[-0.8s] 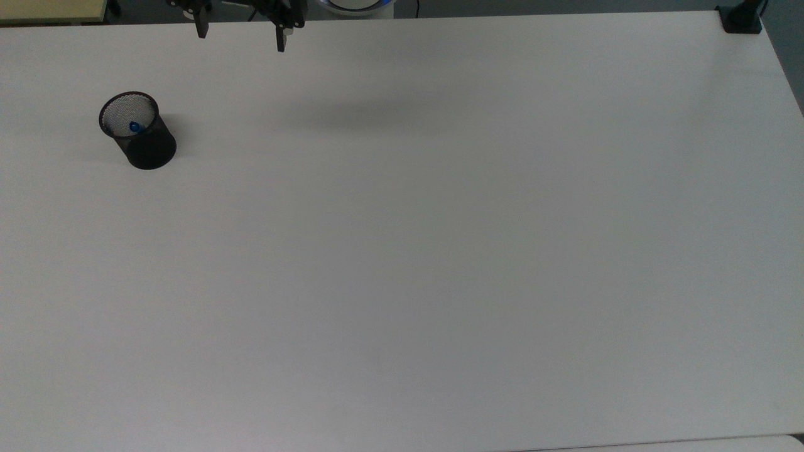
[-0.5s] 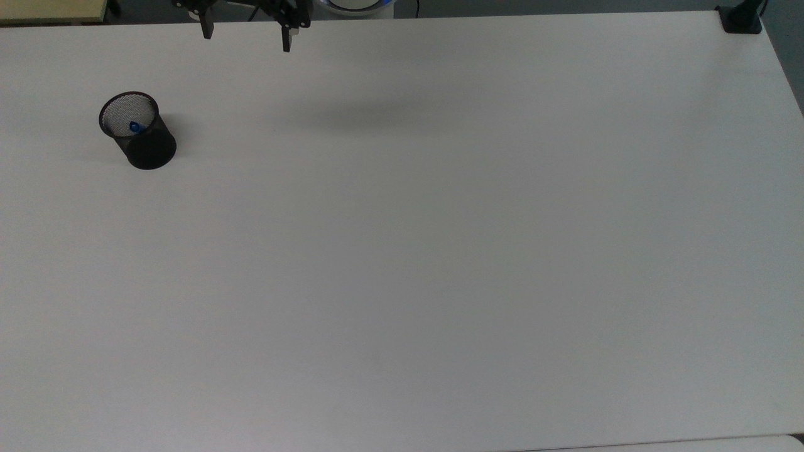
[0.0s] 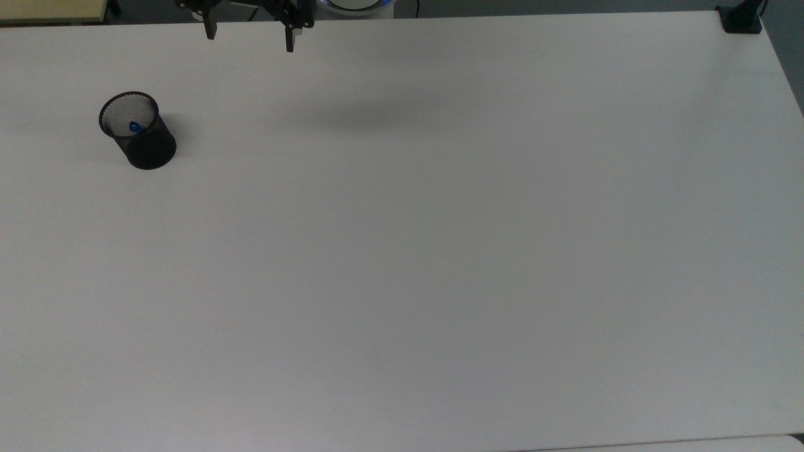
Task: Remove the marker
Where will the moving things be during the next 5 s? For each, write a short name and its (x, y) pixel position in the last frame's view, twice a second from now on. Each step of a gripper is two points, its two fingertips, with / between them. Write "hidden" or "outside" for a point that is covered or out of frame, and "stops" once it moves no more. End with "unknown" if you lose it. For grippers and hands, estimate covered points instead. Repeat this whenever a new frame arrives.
white marker with blue cap: (144, 138) (144, 138) (144, 138) (144, 138) (144, 138) (144, 138) (145, 137) (143, 135) (131, 123) (115, 63) (182, 38)
gripper: (216, 35)/(287, 47) (194, 28)/(267, 33) (107, 8)/(180, 10) (91, 81)/(155, 85) (125, 118)/(161, 120) (127, 133)/(156, 135) (135, 134)/(145, 135) (134, 133)/(143, 134) (118, 122)/(128, 123) (90, 58)/(101, 59) (161, 26)/(173, 26)

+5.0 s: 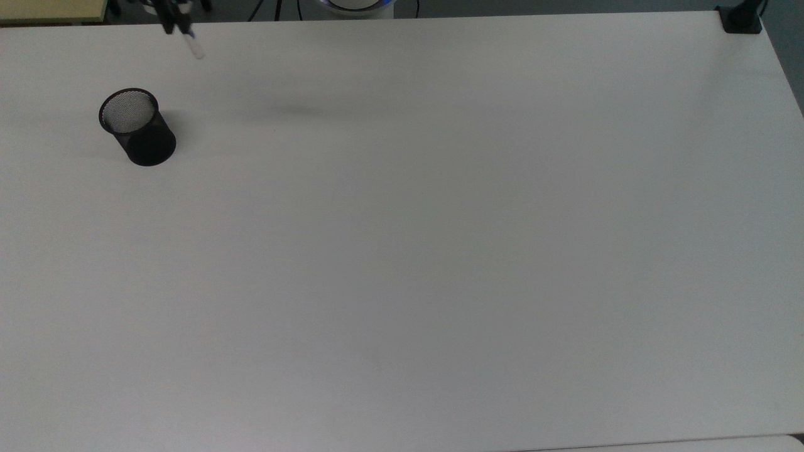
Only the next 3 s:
white marker with blue cap: (188, 38) hidden hidden hidden (278, 163) stops
gripper: (171, 30)/(183, 30) (281, 123)/(291, 123) (289, 190)/(298, 191) (295, 215)/(304, 216) (271, 211)/(314, 215) (230, 174)/(283, 179) (199, 75)/(267, 83)

